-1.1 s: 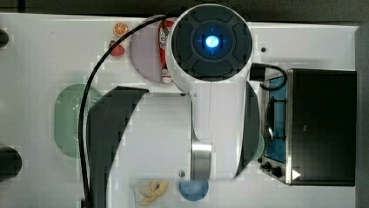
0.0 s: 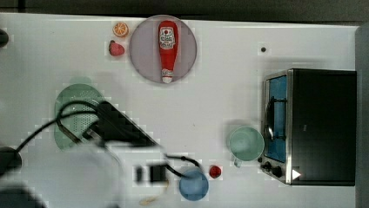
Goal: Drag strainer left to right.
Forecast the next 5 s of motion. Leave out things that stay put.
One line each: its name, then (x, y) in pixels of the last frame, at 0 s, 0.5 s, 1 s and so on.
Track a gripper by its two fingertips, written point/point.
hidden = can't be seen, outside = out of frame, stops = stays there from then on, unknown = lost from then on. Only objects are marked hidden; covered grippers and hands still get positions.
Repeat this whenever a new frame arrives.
green oval strainer: (81, 121) (81, 121) (81, 121) (82, 122) (83, 124) (91, 123) (101, 122) (120, 125) (143, 122) (162, 119) (181, 121)
gripper: (148, 158)/(116, 130) (93, 157)/(73, 135) (81, 154)/(72, 129) (101, 141)/(99, 117) (105, 140)/(104, 116) (110, 140)/(110, 117) (119, 132)/(120, 109) (139, 137)/(140, 114) (161, 132)/(162, 109) (179, 128)/(181, 105) (197, 131)/(197, 108)

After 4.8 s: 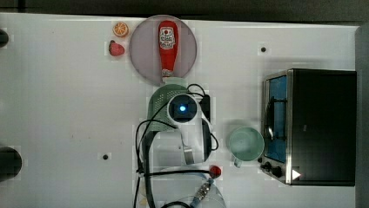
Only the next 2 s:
green oval strainer: (174, 121) (191, 122) (202, 123) stops
gripper: (190, 131)/(190, 109) (206, 133)/(206, 110) (219, 133)/(219, 110) (217, 137)/(211, 114) (217, 127)/(201, 102)

